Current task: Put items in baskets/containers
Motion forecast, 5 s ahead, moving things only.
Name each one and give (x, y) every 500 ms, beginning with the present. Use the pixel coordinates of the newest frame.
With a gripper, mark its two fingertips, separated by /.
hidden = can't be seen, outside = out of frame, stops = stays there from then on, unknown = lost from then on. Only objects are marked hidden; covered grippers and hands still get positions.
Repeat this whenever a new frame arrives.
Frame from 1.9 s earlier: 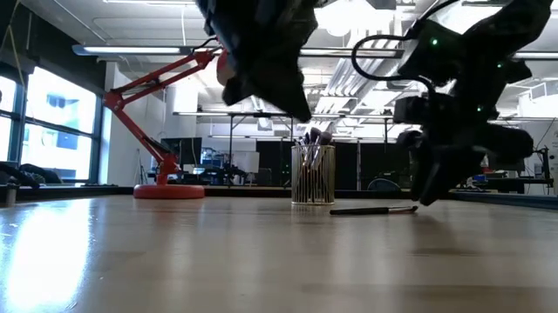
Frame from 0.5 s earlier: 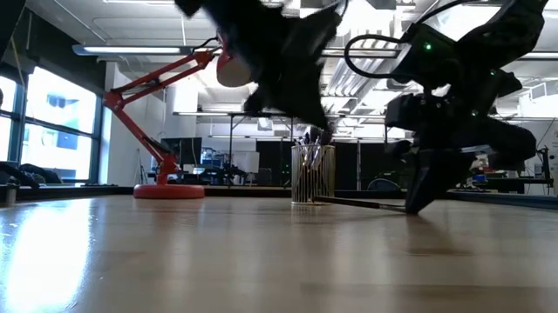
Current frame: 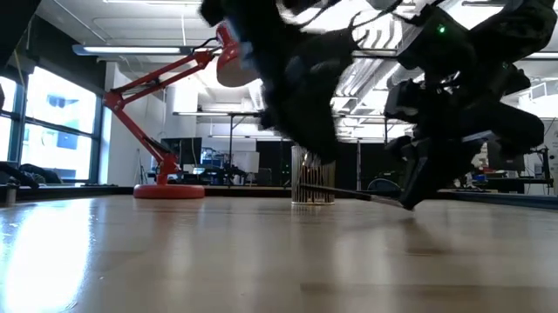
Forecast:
black-handled makeup brush: (356, 195) (356, 184) (357, 177) (359, 172) (360, 170) (338, 153) (326, 117) hidden hidden hidden hidden
robot's left gripper: (324, 165)/(336, 162) (331, 184)/(340, 185) (325, 199)/(332, 201) (342, 196)/(343, 196) (346, 196)/(347, 196) (308, 214)/(308, 214) (331, 118)/(332, 117) (353, 15)/(353, 14) outside outside outside
robot's right gripper: (405, 205)/(405, 205) (399, 192)/(399, 192) (399, 182)/(399, 182) (401, 182)/(401, 182) (410, 184)/(403, 187) (474, 183)/(464, 189) (405, 112)/(403, 120) outside/(373, 11) outside outside outside

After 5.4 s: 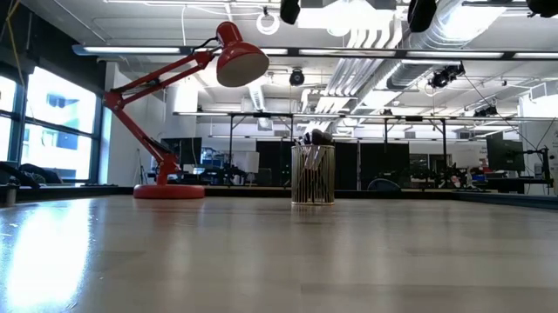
black-handled makeup brush: hidden hidden (336, 25) (326, 48) (318, 76) (309, 106) (303, 150) (305, 164) stops
robot's left gripper: outside (368, 3)/outside (330, 43)/(334, 38) (313, 70)/(316, 66) (256, 87)/(257, 85) (202, 113)/(203, 111) (188, 121)/(188, 118) (184, 124)/(185, 121) (192, 118)/(193, 115) (196, 115)/(196, 112) (203, 110)/(204, 107)
robot's right gripper: outside outside (369, 10)/(369, 10) (351, 33)/(351, 33) (339, 54)/(339, 54) (309, 78)/(309, 78) (298, 130)/(298, 130) (296, 144)/(298, 144) (298, 103)/(306, 105) (307, 56)/(315, 61) (323, 82)/(331, 86)

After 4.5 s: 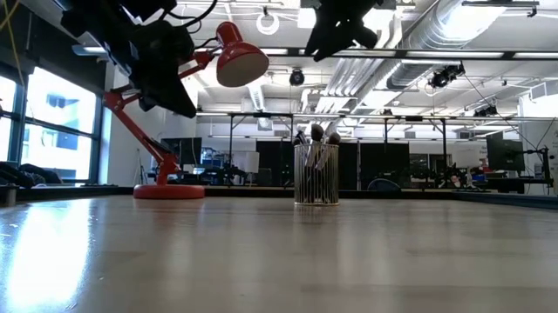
robot's left gripper: (196, 115)/(196, 112) (203, 110)/(204, 107) (203, 111)/(204, 108) (217, 96)/(218, 96) (205, 63)/(205, 63) (172, 73)/(172, 73) (151, 74)/(151, 74) (137, 77)/(137, 77) (139, 81)/(139, 81) stops
robot's right gripper: (307, 56)/(315, 61) (323, 82)/(331, 86) (323, 111)/(327, 115) (360, 128)/(360, 128) (403, 115)/(403, 115) (419, 90)/(419, 91) (419, 93)/(419, 93) (419, 93)/(419, 93) (420, 92)/(420, 92) (434, 87)/(434, 87) (442, 63)/(442, 63)

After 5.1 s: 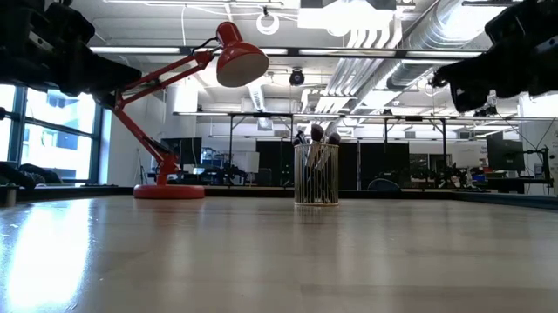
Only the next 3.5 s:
robot's right gripper: (440, 68)/(440, 68) (448, 73)/(448, 73) (443, 79)/(443, 79) stops

